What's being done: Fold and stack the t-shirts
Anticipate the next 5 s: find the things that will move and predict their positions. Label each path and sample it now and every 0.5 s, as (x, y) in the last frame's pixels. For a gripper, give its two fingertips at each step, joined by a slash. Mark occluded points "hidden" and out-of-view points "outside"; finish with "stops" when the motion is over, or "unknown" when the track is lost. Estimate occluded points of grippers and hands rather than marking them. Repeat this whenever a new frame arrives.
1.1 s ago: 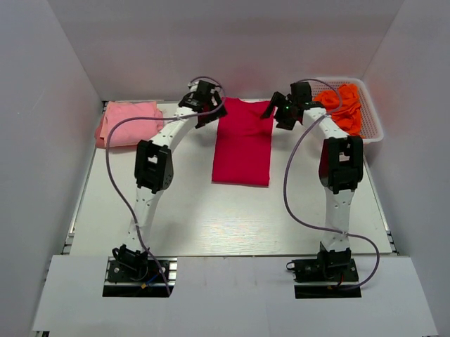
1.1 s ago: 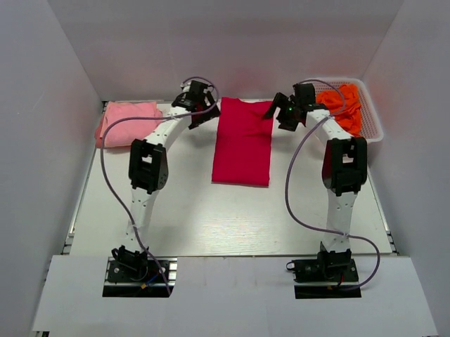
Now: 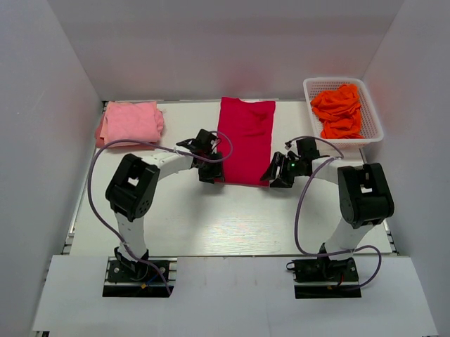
red t-shirt: (244, 143) (246, 143) (244, 167) (241, 179) (239, 175) (238, 171) (237, 167) stops
robot's left gripper: (214, 182)/(224, 180) (221, 181)/(221, 181) (222, 210)/(222, 210) (222, 185)/(222, 185) (220, 157)/(220, 157) (217, 147)/(217, 147) (212, 146)/(218, 144) (208, 150)/(229, 144) (210, 181)/(230, 176) (205, 183)/(224, 179) (200, 153)/(221, 150)
robot's right gripper: (261, 180)/(270, 185) (264, 183)/(264, 183) (271, 208)/(271, 208) (273, 188)/(273, 188) (269, 161)/(269, 161) (265, 154)/(265, 154) (257, 145)/(265, 153) (256, 134)/(269, 144) (244, 134)/(254, 143) (241, 137)/(251, 146) (250, 129)/(262, 133)

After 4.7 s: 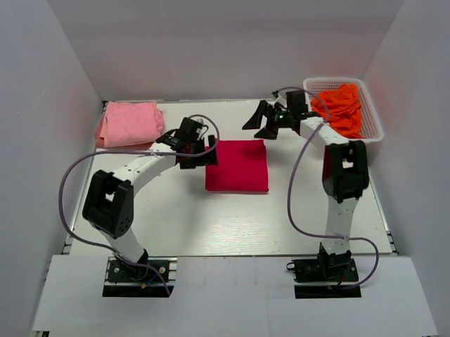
red t-shirt: (237, 166) (237, 166) (237, 166) (232, 166) (192, 132) (160, 112) (136, 111) (127, 115) (125, 117) stops
robot's left gripper: (197, 167)/(218, 164) (199, 161)/(220, 158) (209, 162)/(219, 161) (212, 160)/(212, 160) (187, 119)/(188, 119) (150, 94)/(151, 94) (117, 96)/(118, 96) (104, 104)/(105, 104) (90, 110)/(111, 105) (124, 115)/(145, 107) (161, 180)/(183, 173)
robot's right gripper: (243, 128)/(254, 135) (257, 141)/(271, 145) (266, 148)/(282, 151) (275, 150)/(293, 154) (278, 149)/(298, 153) (281, 141)/(300, 145) (276, 140)/(295, 145) (273, 140)/(291, 145) (270, 140)/(287, 146) (276, 151)/(294, 156) (283, 181)/(301, 186)

